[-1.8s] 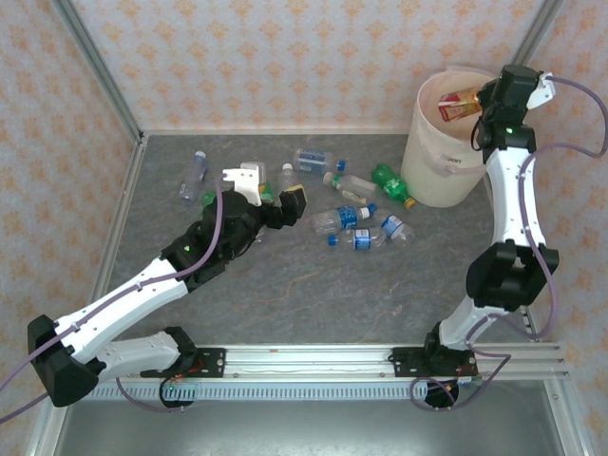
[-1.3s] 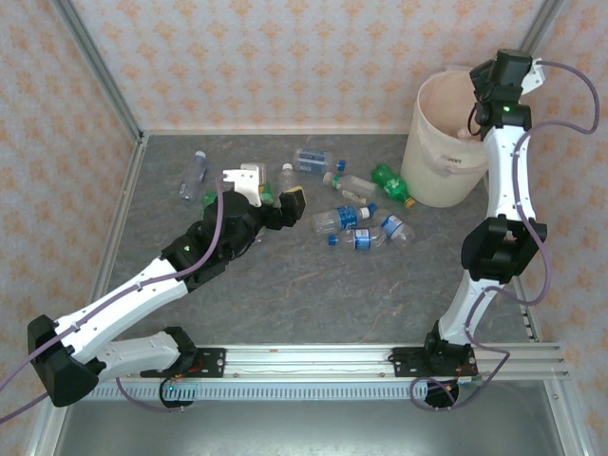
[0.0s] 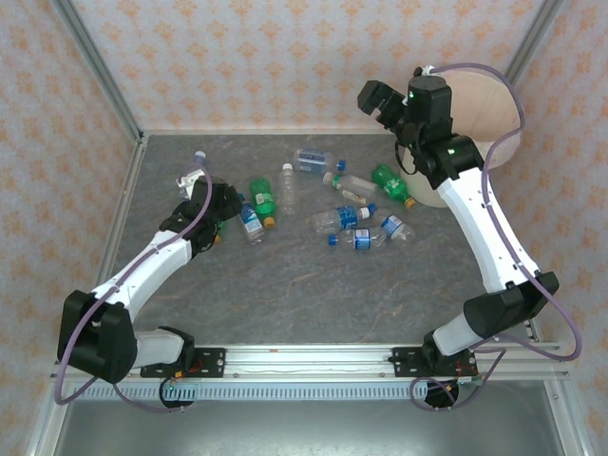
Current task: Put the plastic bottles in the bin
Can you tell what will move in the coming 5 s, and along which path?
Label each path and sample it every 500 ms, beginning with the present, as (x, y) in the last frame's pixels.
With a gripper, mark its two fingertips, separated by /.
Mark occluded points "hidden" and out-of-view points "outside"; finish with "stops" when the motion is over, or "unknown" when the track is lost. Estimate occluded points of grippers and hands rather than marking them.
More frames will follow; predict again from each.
green bottle with yellow cap: (213, 215) hidden hidden hidden hidden (249, 170) (277, 164) (298, 159) (312, 150) (376, 116) (455, 93)
robot's left gripper: (199, 208)/(228, 195) (199, 237)/(220, 227) (208, 238)/(224, 231) (215, 235)/(223, 232) (218, 219)/(225, 216) (241, 201)/(249, 201) (278, 190)/(285, 192) (290, 185)/(298, 188) (284, 181)/(310, 190) (269, 181)/(303, 190) (265, 183)/(299, 191)
robot's right gripper: (369, 91)/(402, 110) (366, 92)/(399, 110) (364, 93)/(397, 111) (362, 95)/(395, 113) (366, 100)/(398, 118) (352, 98)/(374, 111) (298, 125)/(316, 131) (285, 143)/(302, 146) (291, 142)/(306, 144) (373, 94)/(387, 103) (471, 73)/(481, 90)

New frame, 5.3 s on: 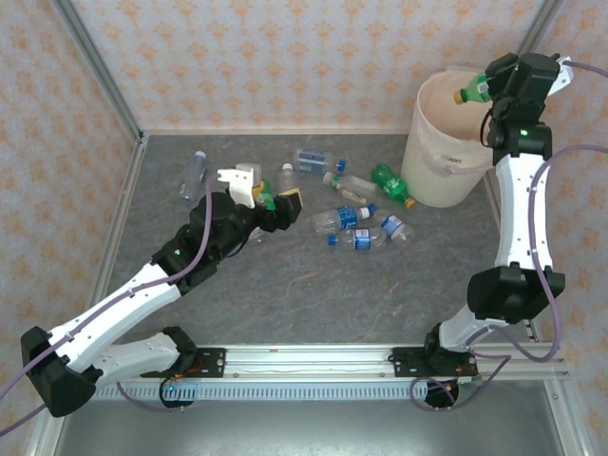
clear bottle with white cap: (193, 177) (193, 177) (193, 177) (193, 177) (193, 177) (193, 177) (193, 177) (195, 176) (208, 167) (224, 157) (239, 147)
robot's left gripper: (263, 183)/(296, 190) (258, 184)/(291, 190) (258, 186)/(292, 190) (254, 191)/(289, 192) (204, 185)/(239, 174) (169, 187)/(201, 173) (164, 183)/(193, 169) (185, 190)/(208, 179) (196, 188)/(213, 181) (201, 186)/(213, 182) (229, 162)/(241, 159)
robot's right gripper: (505, 64)/(514, 84) (508, 61)/(517, 82) (499, 51)/(518, 86) (478, 60)/(501, 94) (429, 100)/(455, 124) (375, 128)/(404, 139) (357, 141)/(388, 148) (353, 143)/(384, 151) (351, 142)/(382, 151) (353, 142)/(384, 151) (351, 140)/(373, 147)

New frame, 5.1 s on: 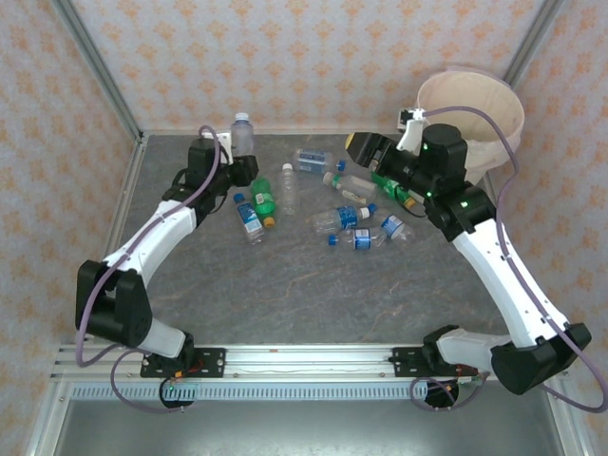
clear bottle with white cap: (242, 144) (288, 155) (334, 166) (342, 170) (343, 172) (360, 163) (433, 126) (472, 108) (461, 128) hidden hidden
robot's left gripper: (240, 162)/(252, 160) (295, 176)/(309, 180) (322, 184)/(336, 191) (327, 189)/(340, 197) (326, 189)/(340, 199) (309, 176)/(344, 195) (282, 169)/(321, 180) (268, 186)/(304, 194) (266, 189)/(303, 196) (270, 191)/(307, 198) (269, 194)/(305, 199)
robot's right gripper: (349, 139)/(368, 146) (341, 143)/(353, 148) (342, 141)/(352, 146) (347, 140)/(356, 144) (348, 142)/(354, 145) (369, 131)/(376, 135) (479, 93)/(485, 101) (525, 80)/(531, 89) (504, 74)/(523, 94) (489, 70)/(521, 100) (467, 100)/(498, 127)

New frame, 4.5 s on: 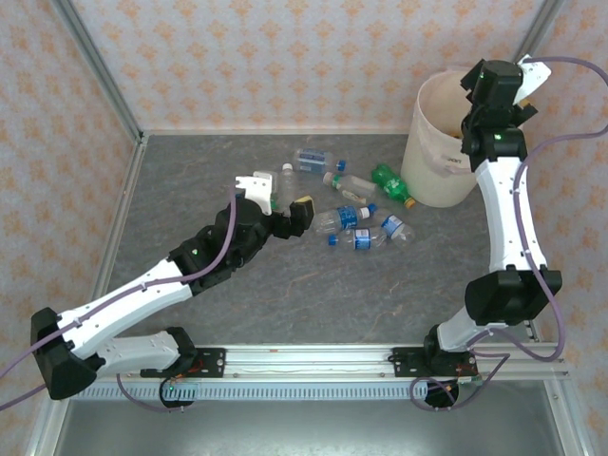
clear bottle with blue label and cap: hidden hidden (249, 219) (249, 219) (249, 219) (249, 219) (248, 219) (250, 208) (268, 194) (309, 196) (333, 196)
robot's left gripper: (270, 192)/(307, 198) (269, 194)/(305, 199) (253, 206)/(287, 202) (234, 210)/(264, 201) (236, 218)/(264, 211) (235, 227)/(258, 221) (236, 233)/(257, 227) (235, 227)/(253, 221) (261, 212)/(279, 211) (298, 213)/(317, 220) (316, 216)/(336, 225)
robot's right gripper: (489, 70)/(521, 100) (465, 101)/(497, 128) (414, 150)/(444, 168) (401, 154)/(429, 168) (404, 154)/(433, 166) (400, 157)/(431, 167) (399, 157)/(429, 168) (400, 152)/(427, 164) (386, 153)/(405, 161) (354, 159)/(365, 163) (334, 170)/(345, 172)

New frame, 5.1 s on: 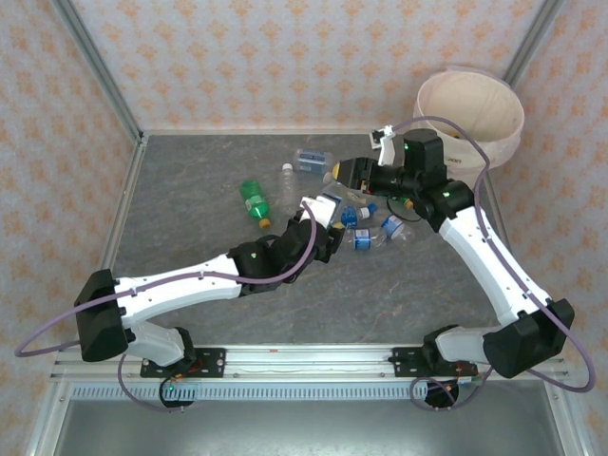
clear bottle with blue label and cap: (334, 196) (341, 195) (348, 184) (397, 126) (452, 96) (444, 106) hidden hidden hidden hidden hidden
robot's left gripper: (317, 215)/(337, 224) (323, 211)/(344, 220) (319, 206)/(355, 223) (276, 199)/(315, 207) (253, 217)/(289, 218) (250, 224)/(285, 223) (247, 230)/(282, 225) (255, 211)/(288, 199) (243, 222)/(265, 211) (252, 230)/(271, 221) (257, 223)/(271, 217)
robot's right gripper: (334, 172)/(345, 174) (340, 174)/(348, 176) (354, 161)/(360, 162) (427, 74)/(436, 79) (490, 52)/(499, 59) (479, 62)/(493, 74) (465, 50)/(497, 77) (458, 80)/(491, 105) (435, 108)/(465, 127) (429, 118)/(458, 136) (427, 118)/(456, 136)

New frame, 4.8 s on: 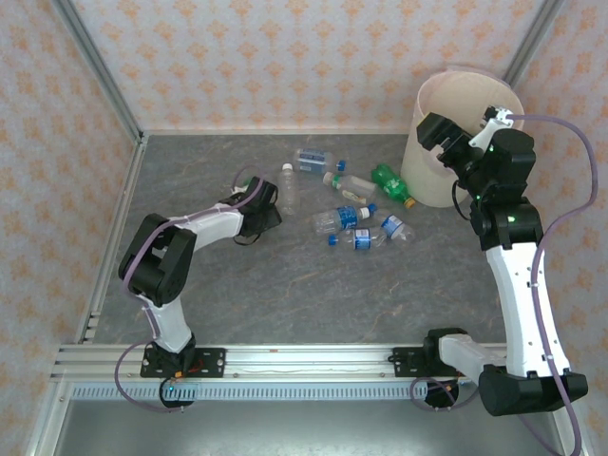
green bottle with yellow cap: (257, 201) (269, 190) (282, 179) (307, 171) (345, 165) (351, 162) (371, 144) (421, 105) (459, 81) (456, 99) (456, 125)
robot's left gripper: (255, 224)/(272, 217) (260, 222)/(268, 219) (265, 208)/(273, 206) (299, 200)/(308, 202) (330, 195)/(340, 199) (335, 192)/(348, 198) (313, 181)/(353, 196) (280, 164)/(320, 170) (274, 174)/(312, 182) (268, 181)/(306, 187) (269, 196)/(306, 202)
robot's right gripper: (427, 118)/(456, 136) (426, 118)/(455, 136) (419, 116)/(446, 133) (368, 131)/(387, 137) (339, 151)/(356, 153) (341, 156)/(353, 157) (353, 137)/(366, 140) (424, 93)/(438, 105) (478, 58)/(489, 75) (467, 59)/(484, 83) (461, 66)/(486, 95)

